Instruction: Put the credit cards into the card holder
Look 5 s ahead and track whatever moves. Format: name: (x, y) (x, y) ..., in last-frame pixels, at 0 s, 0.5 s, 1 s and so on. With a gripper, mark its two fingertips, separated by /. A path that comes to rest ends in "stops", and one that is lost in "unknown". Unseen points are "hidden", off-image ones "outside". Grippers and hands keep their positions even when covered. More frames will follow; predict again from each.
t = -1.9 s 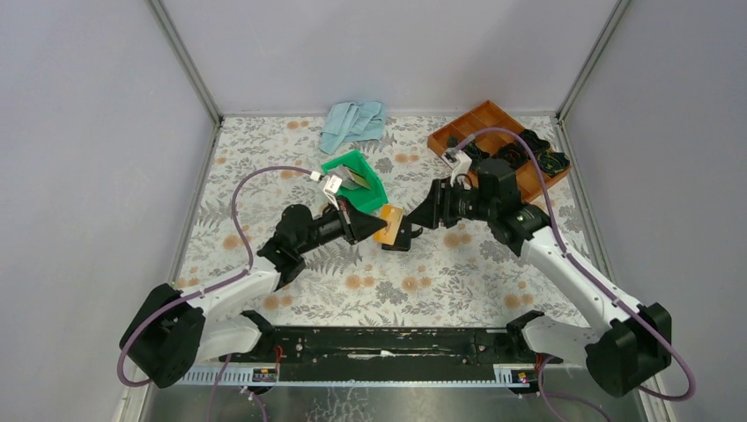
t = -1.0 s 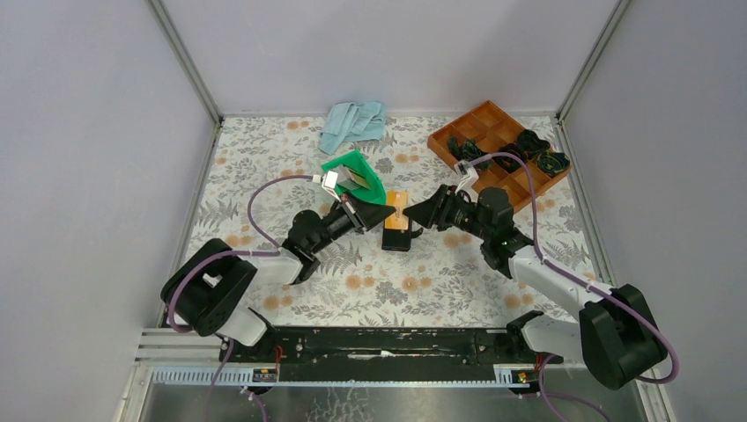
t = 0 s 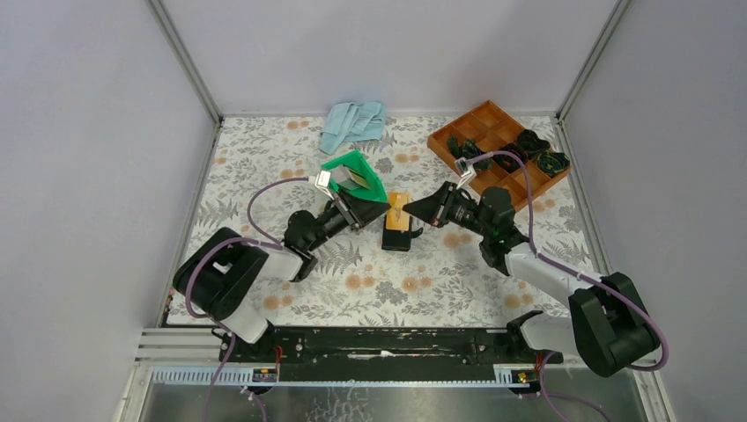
orange credit card: (398, 211) (410, 217) (419, 224) (420, 222) (419, 227) (419, 228) (419, 228) (419, 228) (420, 232) stops
robot's left gripper: (386, 203)/(388, 201) (374, 213)/(378, 212) (374, 233)/(374, 233) (378, 223)/(378, 223) (377, 230)/(377, 230) (384, 235)/(384, 235) stops
robot's right gripper: (405, 206)/(405, 206) (418, 212)/(418, 212) (426, 219)/(426, 219) (425, 218)/(425, 218) (424, 224)/(424, 224) (422, 224)/(422, 224) (422, 225)/(422, 225) (424, 224)/(424, 224) (424, 226)/(424, 226) (425, 230)/(425, 230) (427, 231)/(427, 231)

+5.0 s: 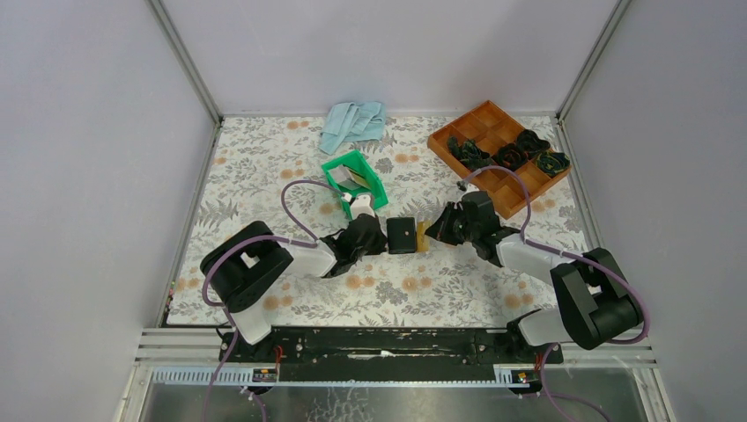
orange credit card: (423, 235) (421, 234) (419, 233) (416, 234) (414, 233) (412, 232) (408, 236) stops
robot's right gripper: (427, 231)/(427, 231) (425, 230)/(425, 230) (423, 228)/(423, 228) (420, 228)/(420, 228) (416, 225)/(416, 225) (415, 227)/(415, 227) (412, 233)/(412, 233) stops

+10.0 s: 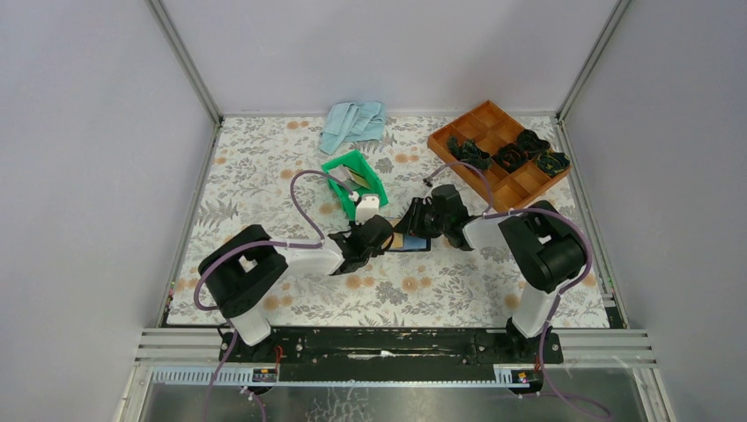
black card holder with blue lining: (403, 235) (407, 239) (410, 241) (412, 241) (413, 235) (413, 233) (414, 233) (416, 235) (418, 238) stops
robot's left gripper: (375, 241)/(375, 241) (377, 240)/(377, 240) (379, 240)/(379, 240) (382, 243)/(382, 243) (388, 247)/(388, 247) (391, 248)/(391, 248) (391, 248)/(391, 248) (392, 249)/(392, 249) (391, 250)/(391, 250) (386, 252)/(386, 252) (381, 242)/(385, 242)
robot's right gripper: (394, 230)/(399, 231) (395, 232)/(403, 234) (399, 235)/(408, 236) (403, 236)/(410, 237) (399, 231)/(406, 232) (399, 230)/(406, 231) (399, 231)/(408, 232) (402, 230)/(412, 230) stops

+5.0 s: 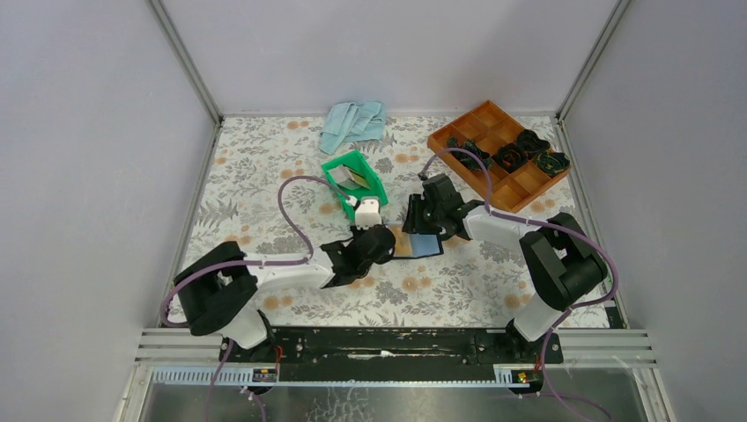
robot's left gripper: (381, 241)/(384, 241) (353, 215)/(358, 213) (327, 204)/(332, 202) (322, 206)/(326, 204) stops
robot's right gripper: (403, 229)/(414, 229) (397, 216)/(407, 215) (363, 170)/(378, 167) (353, 180)/(366, 177) (348, 184)/(361, 179) (346, 184)/(358, 179) (348, 183)/(355, 180) (345, 180)/(353, 176) stops

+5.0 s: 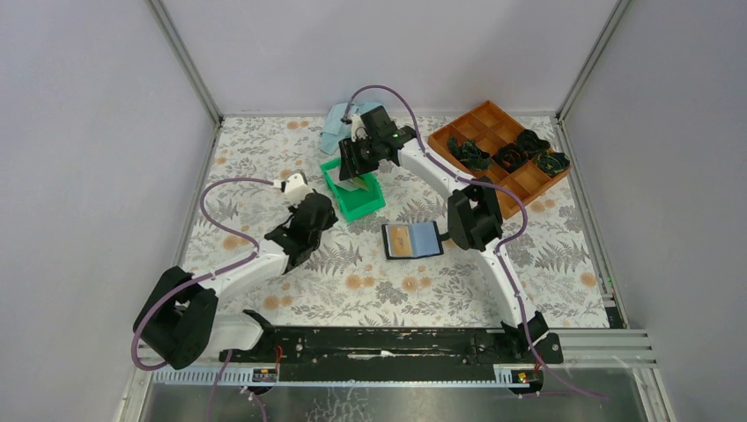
robot's right gripper: (341, 178)/(352, 175) (342, 180)/(355, 175) (347, 177)/(351, 176) (347, 175)/(350, 175) (349, 175)/(351, 174) (351, 173)/(353, 173) (357, 168)/(359, 168) (357, 169)/(358, 169) (363, 173)/(364, 173) (365, 171)/(365, 171) (368, 164)/(368, 164)

